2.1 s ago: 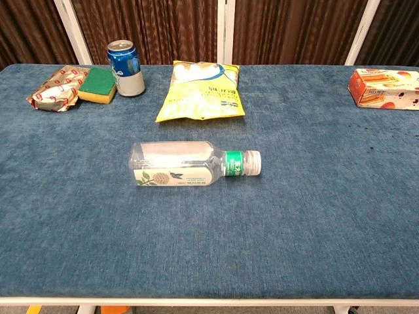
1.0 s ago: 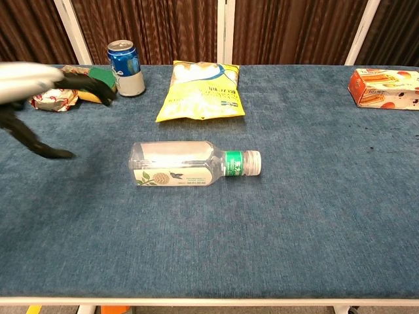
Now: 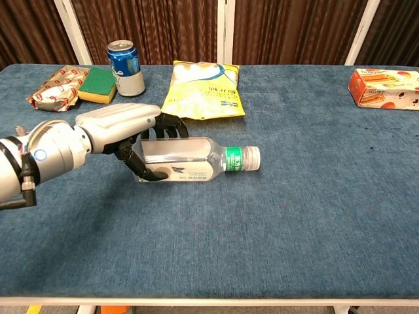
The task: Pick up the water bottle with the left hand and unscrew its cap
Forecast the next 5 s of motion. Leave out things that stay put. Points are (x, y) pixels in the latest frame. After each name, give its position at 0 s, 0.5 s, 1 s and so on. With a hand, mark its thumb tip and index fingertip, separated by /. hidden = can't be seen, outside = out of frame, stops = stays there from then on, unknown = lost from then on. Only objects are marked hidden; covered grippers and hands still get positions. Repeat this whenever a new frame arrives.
clear plastic bottle with green label: (190, 160) (203, 135) (217, 127) (225, 122) (226, 122) (226, 122) (230, 122) (231, 123) (230, 121) stops
white bottle cap: (255, 158) (280, 113) (299, 96) (308, 89) (310, 89) (310, 89) (315, 89) stops
left robot hand: (168, 175)/(187, 140) (177, 158)/(196, 114) (191, 155)/(208, 107) (200, 150)/(215, 102) (201, 150)/(217, 102) (202, 150)/(217, 102) (204, 150)/(220, 101) (205, 152)/(221, 103) (204, 150)/(220, 101) stops
right robot hand: outside outside (361, 119)/(323, 83) (352, 119)/(316, 82) (348, 116)/(313, 79) (346, 114)/(309, 76) (343, 118)/(302, 77) (347, 114)/(304, 72) (346, 119)/(303, 78) (351, 119)/(310, 75) (352, 119)/(309, 75)

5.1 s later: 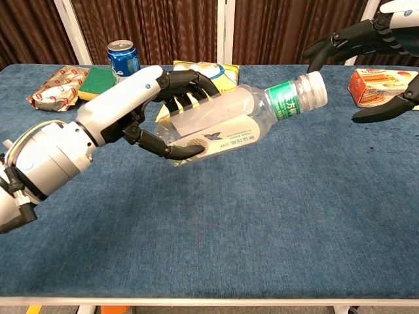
clear plastic bottle with green label: (230, 120) (230, 121) (232, 116) (232, 116) (234, 111) (236, 103) (232, 100) (230, 102) (209, 119) (173, 143) (155, 147)
white bottle cap: (318, 89) (318, 89) (320, 83) (321, 81) (323, 72) (323, 57) (319, 52) (319, 47) (334, 46) (342, 82) (319, 136)
left robot hand: (204, 148)/(221, 99) (205, 150)/(221, 100) (207, 146)/(222, 96) (207, 145)/(222, 94) (208, 142)/(222, 91) (210, 136)/(221, 84) (207, 133)/(219, 81) (205, 135)/(217, 83) (184, 145)/(198, 99) (139, 151)/(156, 109) (105, 136)/(124, 88)
right robot hand: (352, 118)/(309, 75) (353, 113)/(309, 70) (355, 114)/(314, 67) (356, 114)/(313, 69) (349, 98)/(309, 55) (338, 76)/(306, 36) (327, 67)/(303, 40) (329, 59)/(307, 34) (347, 56)/(326, 32) (354, 91)/(335, 69) (331, 143)/(312, 124)

